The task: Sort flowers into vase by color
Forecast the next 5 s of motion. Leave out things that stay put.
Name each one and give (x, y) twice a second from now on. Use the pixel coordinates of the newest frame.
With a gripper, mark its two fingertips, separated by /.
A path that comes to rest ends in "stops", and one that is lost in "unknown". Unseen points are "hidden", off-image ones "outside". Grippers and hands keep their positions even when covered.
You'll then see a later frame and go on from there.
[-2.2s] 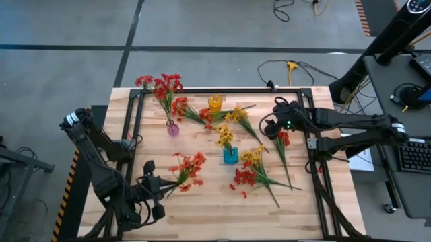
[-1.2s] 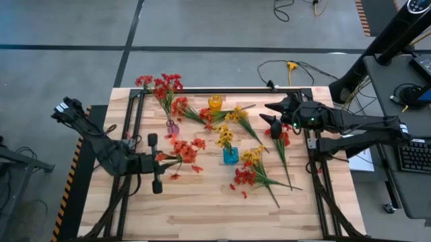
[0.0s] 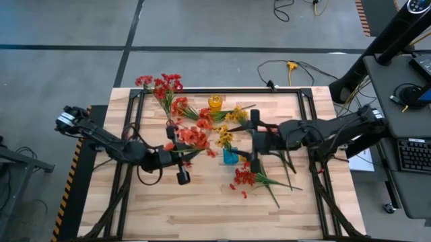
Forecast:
orange flower bunch: (193, 140) (209, 141) (209, 142) (209, 142) (219, 116) (232, 84) (241, 58) (234, 60) (227, 61) (223, 62) (220, 64)
robot's left gripper: (204, 148)/(204, 148) (215, 148)/(215, 148) (215, 148)/(215, 148) (213, 146)/(215, 153) (195, 146)/(200, 159) (183, 155)/(188, 167) (179, 167)/(180, 176) (178, 162)/(180, 171) stops
robot's right gripper: (226, 150)/(226, 133) (214, 159)/(213, 141) (212, 153)/(212, 144) (212, 148)/(212, 147) (220, 134)/(220, 133) (228, 106)/(228, 105) (231, 66)/(231, 65) (229, 66)/(229, 65) (220, 70)/(220, 70) (217, 73)/(217, 72) (217, 73)/(218, 72)

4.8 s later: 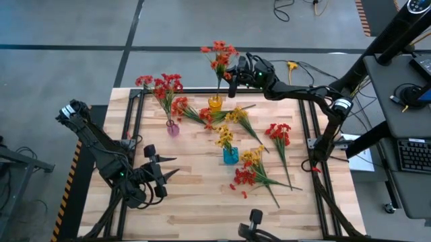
orange flower bunch: (220, 63) (220, 64) (220, 65) (220, 72) (222, 75) (225, 75) stops
robot's right gripper: (217, 73)/(218, 72) (217, 73)/(218, 73) (217, 74)/(217, 73) (216, 77)/(218, 73) (219, 81)/(221, 75) (223, 83)/(227, 75) (232, 84)/(237, 78) (241, 87)/(247, 80) (264, 110)/(271, 104) (271, 131)/(278, 125) (278, 148)/(286, 143)

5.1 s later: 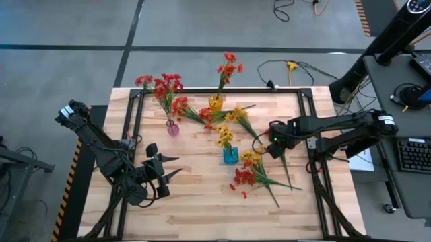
red flower bunch: (280, 145) (280, 145) (280, 145) (279, 144) (277, 116) (267, 108) (258, 134) (231, 170) (211, 190) (207, 185) (204, 184)
robot's left gripper: (180, 159)/(182, 168) (180, 159)/(182, 168) (180, 158)/(182, 167) (180, 158)/(182, 167) (179, 154)/(183, 163) (180, 154)/(184, 163) (198, 180)/(200, 193) (203, 179)/(205, 193) (210, 182)/(212, 196) (211, 187)/(211, 190) (211, 187)/(211, 187)
robot's right gripper: (278, 150)/(286, 145) (278, 154)/(287, 149) (280, 155)/(285, 152) (282, 153)/(282, 153) (279, 124)/(279, 124) (257, 113)/(257, 113) (242, 153)/(242, 152) (221, 181)/(221, 180) (207, 191)/(207, 190) (200, 187)/(200, 186) (202, 187)/(200, 179)

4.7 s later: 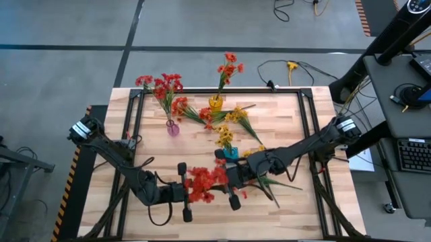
red flower bunch: (205, 184) (203, 184) (195, 170) (184, 141) (188, 144) (170, 121) (167, 107) (169, 104) stops
robot's left gripper: (211, 188)/(211, 189) (210, 186)/(210, 186) (196, 166)/(196, 166) (180, 141)/(180, 141) (189, 165)/(189, 165) (177, 122)/(177, 122) (173, 114)/(173, 114) (173, 111)/(173, 111) stops
robot's right gripper: (201, 187)/(201, 184) (204, 185)/(202, 174) (220, 178)/(217, 165) (230, 174)/(227, 161) (236, 147)/(234, 134) (236, 141)/(235, 128) stops

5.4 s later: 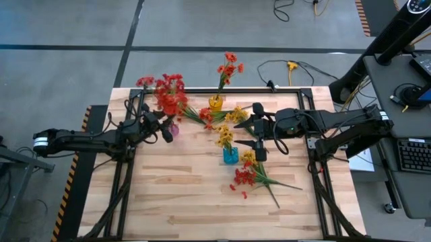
yellow flower bunch: (244, 123) (244, 123) (244, 123) (244, 123) (244, 123) (244, 123) (244, 123) (244, 123) (244, 123) (248, 121) (254, 112)
robot's left gripper: (172, 109)/(176, 113) (172, 113)/(176, 117) (169, 115)/(172, 120) (165, 125)/(167, 130) (174, 136)/(175, 141) (172, 148)/(174, 154) (176, 160)/(177, 166) (174, 154)/(176, 160) (171, 150)/(174, 156) stops
robot's right gripper: (234, 141)/(234, 129) (236, 142)/(235, 130) (237, 142)/(236, 130) (241, 141)/(242, 130) (259, 138)/(264, 130) (258, 131)/(264, 126) (250, 127)/(255, 121) (245, 127)/(251, 119) (245, 130)/(251, 123) (249, 125)/(250, 125) (259, 112)/(259, 111)

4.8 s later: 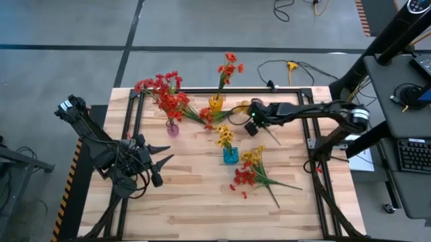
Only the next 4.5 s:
yellow flower bunch: (253, 117) (256, 106) (258, 114) (258, 126) (252, 133) (244, 137) (239, 139) (236, 141) stops
robot's right gripper: (257, 119)/(257, 119) (256, 109)/(256, 109) (252, 120)/(252, 120) (250, 132)/(250, 131) (237, 138)/(236, 138) (234, 141)/(234, 140) (232, 143)/(232, 140) (230, 144)/(230, 140) (230, 146)/(230, 138) (239, 146)/(240, 137)

